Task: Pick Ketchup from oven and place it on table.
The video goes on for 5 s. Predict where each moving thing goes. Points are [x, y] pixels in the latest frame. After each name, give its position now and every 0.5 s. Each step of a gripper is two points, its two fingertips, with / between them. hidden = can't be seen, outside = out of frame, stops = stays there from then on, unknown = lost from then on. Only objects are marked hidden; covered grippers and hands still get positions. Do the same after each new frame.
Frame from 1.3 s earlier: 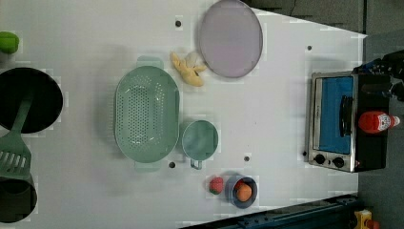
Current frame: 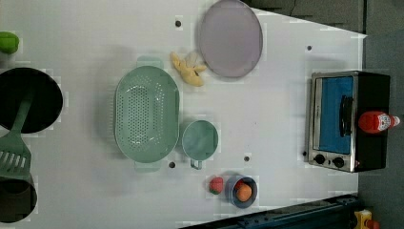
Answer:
red ketchup bottle: [377, 122] [377, 122] [377, 121] [382, 119] [393, 116] [401, 110] [401, 88] [329, 94] [292, 111] [277, 114] [263, 116]
robot gripper: outside [389, 105]/[388, 133] [379, 106]/[379, 133] [369, 108]/[370, 132] outside outside outside [307, 98]/[328, 114] [276, 113]/[295, 128] [263, 114]/[280, 130] [254, 113]/[269, 131]

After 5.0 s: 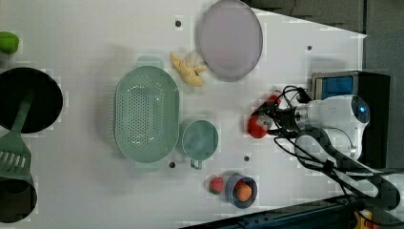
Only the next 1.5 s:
robot gripper: [251, 114]/[266, 132] [280, 100]/[294, 122] [353, 77]/[362, 108] [394, 77]/[402, 108]

